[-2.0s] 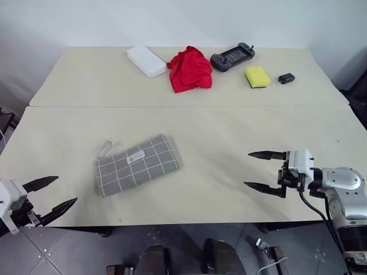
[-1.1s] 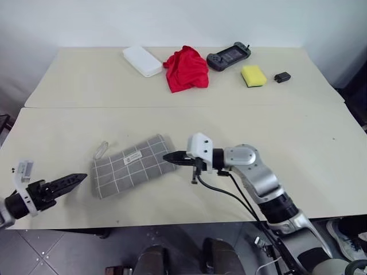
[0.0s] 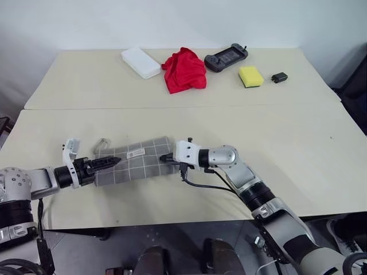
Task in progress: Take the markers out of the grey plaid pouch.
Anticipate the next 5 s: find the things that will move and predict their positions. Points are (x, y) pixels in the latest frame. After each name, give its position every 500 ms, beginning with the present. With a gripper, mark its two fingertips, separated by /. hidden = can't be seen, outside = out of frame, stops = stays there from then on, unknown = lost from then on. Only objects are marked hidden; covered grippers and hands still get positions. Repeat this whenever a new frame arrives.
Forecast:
grey plaid pouch: (134, 162) (136, 164) (151, 120) (186, 139) (188, 139) (186, 139) (183, 138) (183, 139) (187, 136) (195, 131) (208, 136)
left gripper: (122, 159)/(115, 163) (122, 167)/(119, 167) (142, 127)/(139, 128) (174, 149)/(171, 147) (175, 148)/(173, 147) (174, 148)/(172, 146) (175, 147)/(172, 146) (174, 151)/(172, 149) (176, 147)/(172, 146) (180, 140)/(177, 139) (193, 144)/(189, 143)
right gripper: (159, 158)/(162, 159) (165, 160)/(167, 160) (224, 150)/(232, 128) (209, 124)/(217, 117) (180, 144)/(185, 143) (179, 139)/(182, 139) (188, 129)/(191, 130) (229, 113)/(231, 112) (253, 121)/(256, 118) (271, 134)/(275, 129) (278, 141)/(282, 135)

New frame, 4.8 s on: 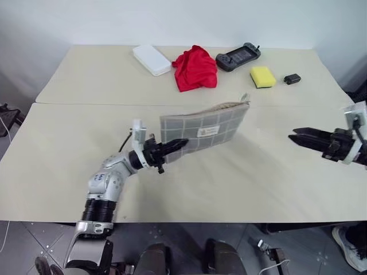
grey plaid pouch: (204, 130) (215, 144) (226, 159) (231, 166) (227, 163) (223, 160) (219, 152) (214, 143) (211, 140) (209, 139) (208, 144)
left gripper: (189, 140)/(186, 139) (198, 151)/(195, 149) (206, 162)/(203, 160) (210, 169)/(207, 166) (207, 168)/(204, 162) (203, 166)/(200, 158) (201, 163)/(197, 153) (200, 158)/(195, 150) (196, 154)/(192, 146) (190, 149)/(187, 142) (189, 152)/(185, 148)
right gripper: (288, 136)/(292, 130) (264, 149)/(267, 143) (239, 161)/(241, 156) (224, 168)/(225, 163) (218, 166)/(220, 160) (212, 164)/(214, 158) (208, 158)/(211, 151) (205, 149)/(208, 143) (203, 143)/(205, 140) (204, 141)/(205, 138) (220, 129)/(222, 123)

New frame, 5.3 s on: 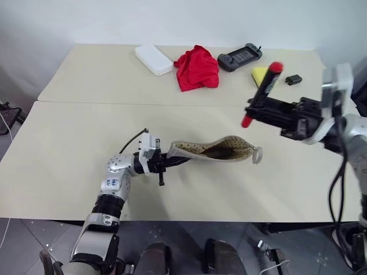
grey plaid pouch: (212, 150) (228, 163) (229, 164) (228, 164) (228, 162) (225, 162) (219, 161) (213, 154) (209, 146) (209, 148) (219, 160)
red and black marker: (261, 95) (323, 157) (311, 158) (308, 159) (308, 159) hidden hidden hidden hidden (308, 159) hidden
left gripper: (191, 158)/(188, 155) (206, 167)/(202, 165) (208, 167)/(204, 165) (206, 167)/(203, 165) (207, 165)/(203, 163) (207, 166)/(204, 163) (204, 166)/(201, 162) (198, 166)/(195, 159) (193, 165)/(190, 157) (196, 165)/(191, 158) (207, 170)/(202, 166)
right gripper: (245, 109)/(248, 101) (314, 164)/(317, 162) (303, 160)/(308, 155) (282, 148)/(290, 136) (232, 160)/(234, 155) (217, 161)/(219, 157) (207, 165)/(209, 156) (202, 159)/(205, 151) (198, 153)/(201, 146) (201, 154)/(203, 148) (214, 165)/(214, 157)

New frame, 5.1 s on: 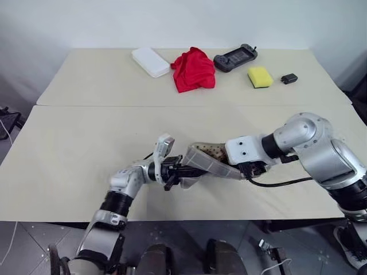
grey plaid pouch: (221, 163) (220, 160) (216, 159) (215, 160) (216, 160) (218, 154) (220, 149) (219, 145) (214, 143) (209, 142) (198, 143)
green highlighter: hidden hidden hidden hidden (224, 163) hidden hidden hidden hidden (229, 164) (262, 158)
left gripper: (209, 171)/(205, 167) (205, 166)/(202, 163) (202, 163)/(198, 161) (202, 166)/(198, 163) (203, 168)/(199, 164) (202, 166)/(197, 161) (201, 164)/(196, 158) (199, 163)/(194, 157) (195, 165)/(191, 159) (192, 167)/(189, 160) (182, 156)/(178, 154)
right gripper: (216, 167)/(217, 159) (211, 164)/(212, 156) (204, 163)/(205, 155) (207, 164)/(208, 159) (209, 163)/(210, 160) (209, 160)/(210, 157) (209, 158)/(210, 155) (211, 158)/(212, 155) (216, 162)/(216, 157) (221, 167)/(220, 160) (256, 160)/(258, 152)

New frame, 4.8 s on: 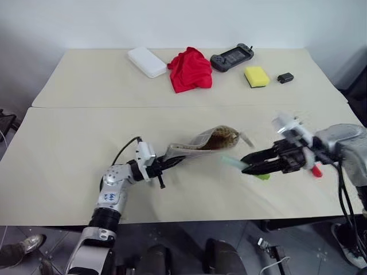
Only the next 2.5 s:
grey plaid pouch: (203, 143) (190, 142) (183, 142) (131, 136) (110, 153) (109, 158)
green highlighter: (246, 168) (286, 143) (280, 158) stops
left gripper: (187, 156)/(183, 154) (175, 156)/(171, 155) (167, 155)/(163, 154) (122, 154)/(115, 149) (101, 175)/(89, 161) (91, 175)/(78, 159)
right gripper: (241, 171)/(240, 160) (279, 143)/(284, 139) (271, 159)/(284, 149) (259, 156)/(271, 136) (249, 166)/(257, 142) (249, 172)/(253, 143)

